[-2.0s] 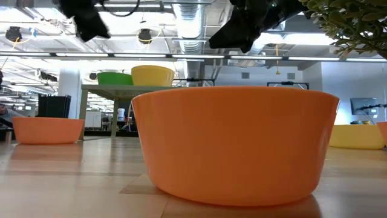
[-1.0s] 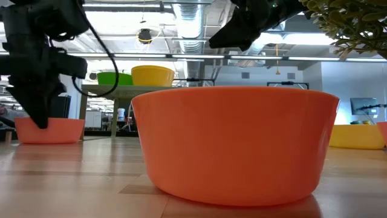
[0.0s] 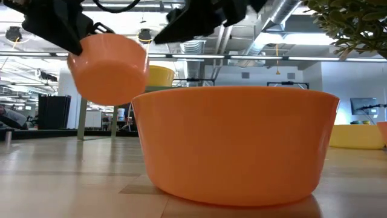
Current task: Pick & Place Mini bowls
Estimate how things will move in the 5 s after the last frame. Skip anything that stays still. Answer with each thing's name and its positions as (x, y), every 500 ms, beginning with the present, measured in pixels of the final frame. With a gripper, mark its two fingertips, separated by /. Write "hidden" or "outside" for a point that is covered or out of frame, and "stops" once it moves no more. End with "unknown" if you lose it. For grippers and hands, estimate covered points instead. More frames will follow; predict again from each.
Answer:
orange mini bowl: (109, 69) (110, 73) (118, 65) (142, 81) (181, 69) (202, 68) (199, 76) (196, 77) (195, 80) stops
robot's left gripper: (80, 53)/(80, 53) (81, 57)/(81, 57) (95, 45)/(92, 44) (126, 49)/(117, 46) (127, 49)/(120, 47) (128, 44)/(121, 41) stops
robot's right gripper: (158, 40)/(153, 42) (142, 55)/(132, 58) (138, 56)/(137, 57) (145, 68)/(145, 68) (196, 61)/(196, 61) (200, 66)/(200, 66) (197, 68)/(197, 68) (192, 72)/(192, 72) (187, 74)/(187, 74) (186, 60)/(186, 61) (197, 18)/(197, 22)

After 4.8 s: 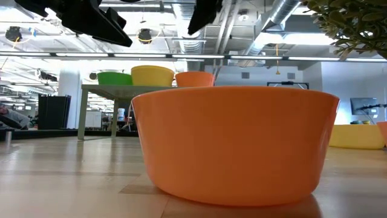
robot's left gripper: (129, 43)/(122, 41) (129, 43)/(122, 41) (129, 40)/(122, 37) (114, 24)/(109, 19) (112, 21)/(107, 16) (114, 16)/(109, 11) stops
robot's right gripper: (189, 30)/(188, 34) (222, 17)/(222, 20) (231, 0)/(230, 4) outside (272, 13)/(269, 20) (278, 72)/(277, 76) (272, 106)/(274, 107) (269, 128)/(270, 128) (259, 107)/(260, 110) (268, 141)/(267, 140) (266, 120)/(266, 120)

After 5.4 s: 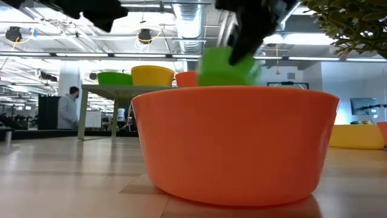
green mini bowl: (229, 72) (179, 75) (158, 78) (151, 81) (136, 86) (130, 71) (126, 27) (123, 21) (117, 44) (116, 68) (115, 71)
robot's left gripper: (126, 12)/(119, 7) (136, 31)/(127, 27) (131, 57)/(121, 54) (127, 62)/(121, 60) (117, 63)/(117, 62) (108, 49)/(107, 49) (116, 6)/(116, 6) (123, 3)/(123, 3) (122, 38)/(122, 38) (123, 61)/(123, 61) (124, 66)/(124, 66)
robot's right gripper: (228, 64)/(228, 65) (175, 76)/(175, 76) (163, 71)/(163, 71) (157, 68)/(157, 68) (152, 63)/(150, 66) (201, 23)/(199, 27) (230, 54)/(228, 56) (233, 54)/(232, 57) (227, 58)/(227, 60) stops

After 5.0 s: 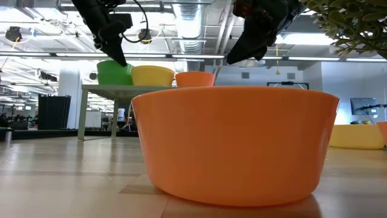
green mini bowl: hidden hidden hidden hidden hidden hidden hidden hidden hidden (89, 48) (104, 56)
robot's left gripper: (124, 66)/(124, 66) (124, 66)/(125, 66) (129, 57)/(130, 56) (120, 19)/(117, 14) (62, 48)/(50, 42) (2, 113)/outside outside outside (40, 83)/(39, 83) (122, 40)/(122, 40) (116, 51)/(117, 51)

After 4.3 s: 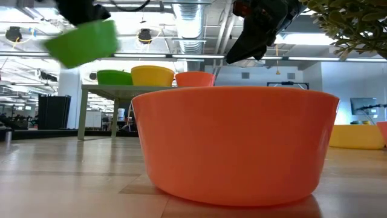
green mini bowl: (83, 44) (98, 53) (113, 61) (118, 71) (117, 74) stops
robot's left gripper: (101, 47)/(101, 47) (123, 40)/(123, 40) (111, 57)/(111, 57) (109, 70)/(110, 70) (108, 79)/(109, 78) (105, 67)/(107, 66) (112, 39)/(113, 38) (130, 15)/(130, 15) (108, 42)/(108, 42) (108, 49)/(107, 49) (109, 46)/(109, 46)
robot's right gripper: (226, 58)/(226, 61) (226, 58)/(226, 61) (226, 59)/(226, 61) (226, 59)/(226, 61) (226, 59)/(226, 61) (226, 59)/(226, 61) (226, 59)/(226, 61) (226, 58)/(226, 61) (232, 58)/(232, 62) (249, 93)/(250, 96) (258, 132)/(259, 135)

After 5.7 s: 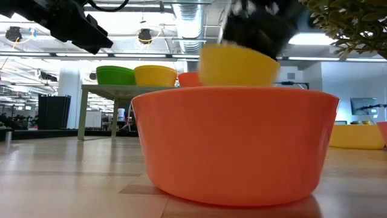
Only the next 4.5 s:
yellow mini bowl: (238, 70) (183, 19) (169, 37) (164, 54) (161, 60) (158, 67) (157, 71) stops
robot's left gripper: (110, 44)/(110, 44) (111, 43)/(110, 43) (112, 42)/(112, 42) (112, 42)/(112, 42) (112, 42)/(112, 42) (112, 42)/(112, 42) (113, 42)/(112, 42) (112, 43)/(112, 43) (106, 62)/(105, 61) (113, 53)/(108, 50)
robot's right gripper: (223, 94)/(223, 94) (187, 16)/(187, 16) (172, 48)/(172, 49) (168, 60)/(168, 60) (164, 69)/(165, 69) (163, 70)/(166, 71) (163, 58)/(166, 59) (186, 25)/(188, 28) (238, 55)/(241, 57) (287, 91)/(289, 92)

